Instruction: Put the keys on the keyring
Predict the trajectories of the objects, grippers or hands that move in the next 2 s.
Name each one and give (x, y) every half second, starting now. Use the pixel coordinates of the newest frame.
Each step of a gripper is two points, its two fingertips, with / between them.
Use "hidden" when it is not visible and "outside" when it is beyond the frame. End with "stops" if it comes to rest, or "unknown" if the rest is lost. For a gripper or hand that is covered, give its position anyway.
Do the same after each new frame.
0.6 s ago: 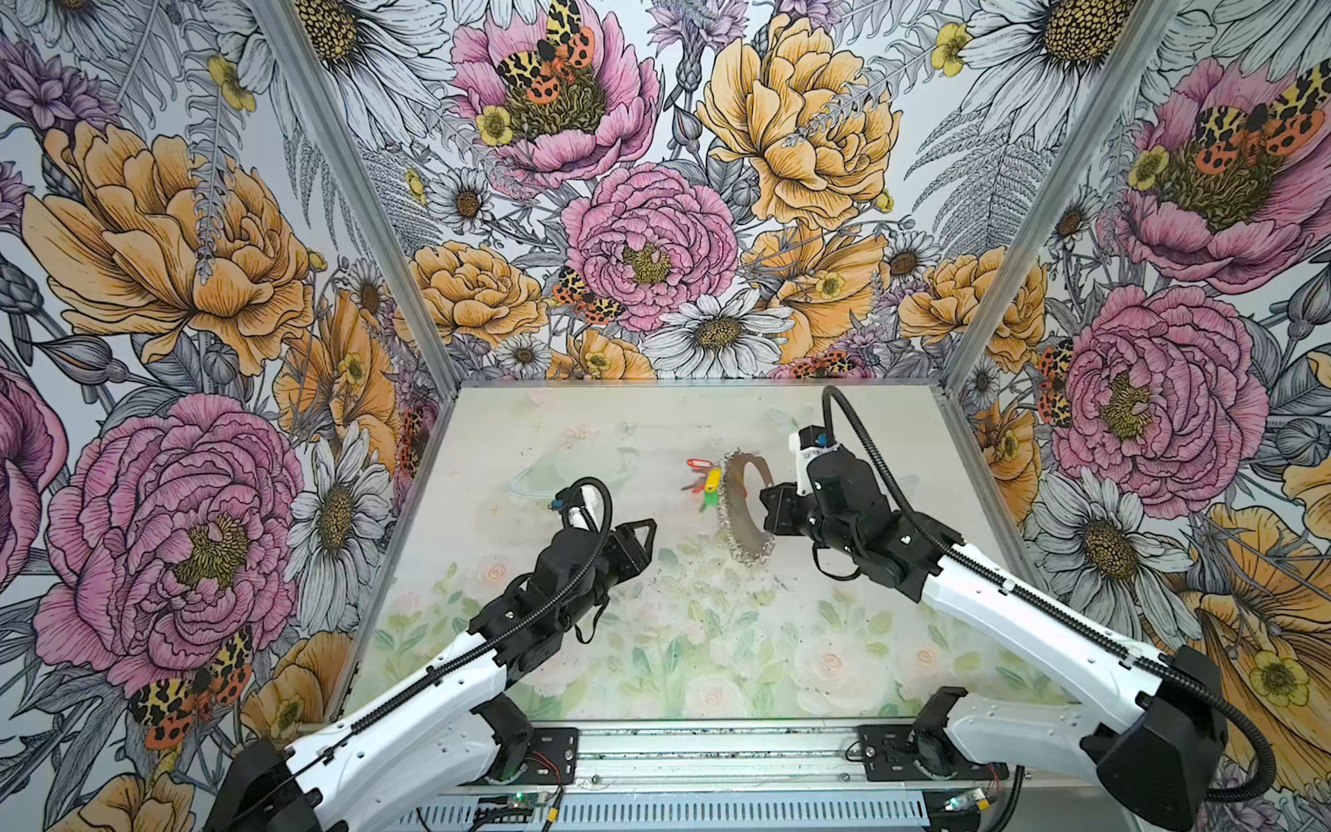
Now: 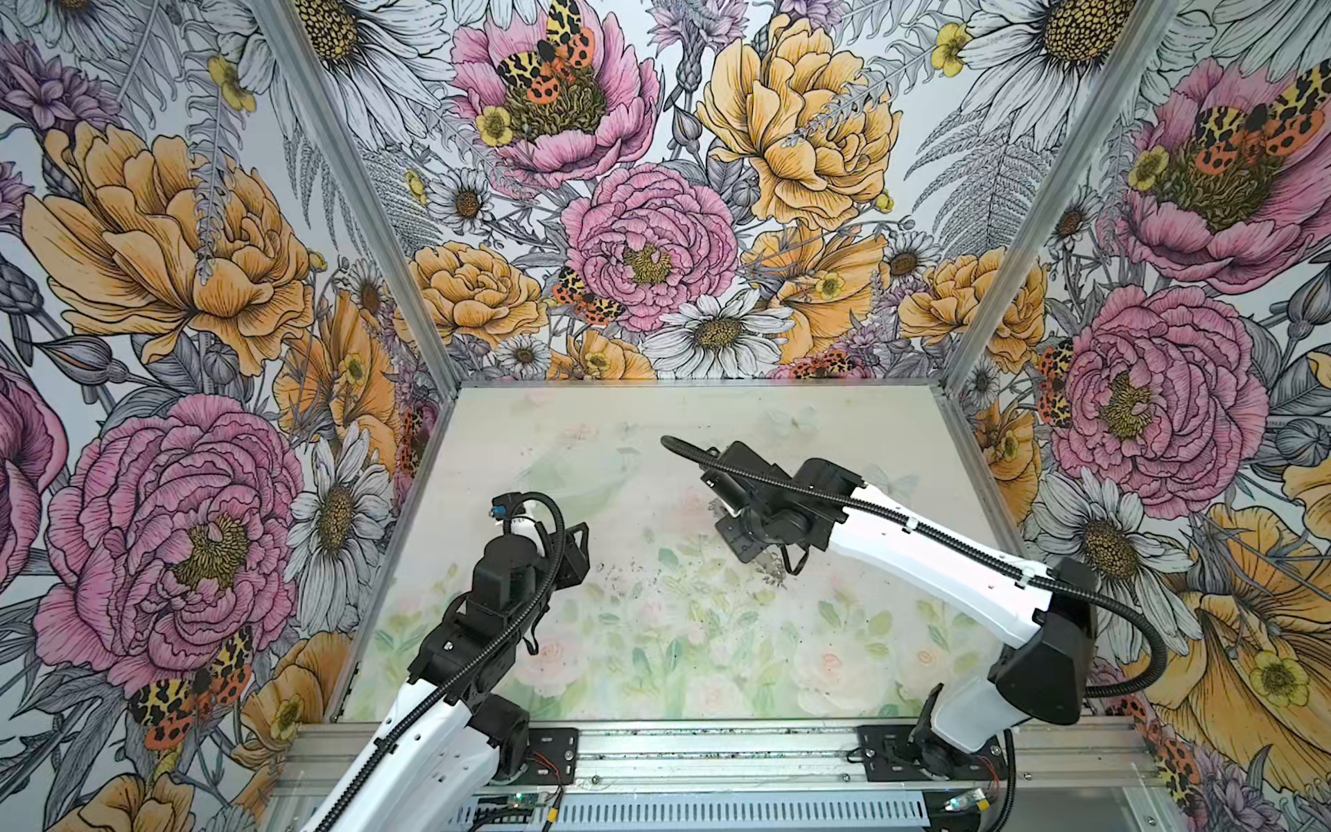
large metal keyring with colorful tagged keys: (749, 532) (691, 545) (770, 550) (796, 551) (796, 551)
robot's left gripper: (559, 534)/(584, 527) (539, 535)/(567, 528) (540, 537)/(568, 529) (487, 533)/(541, 511) (493, 502)/(546, 494)
robot's right gripper: (742, 523)/(742, 523) (699, 526)/(699, 526) (816, 528)/(829, 531) (870, 512)/(908, 522) (867, 500)/(912, 502)

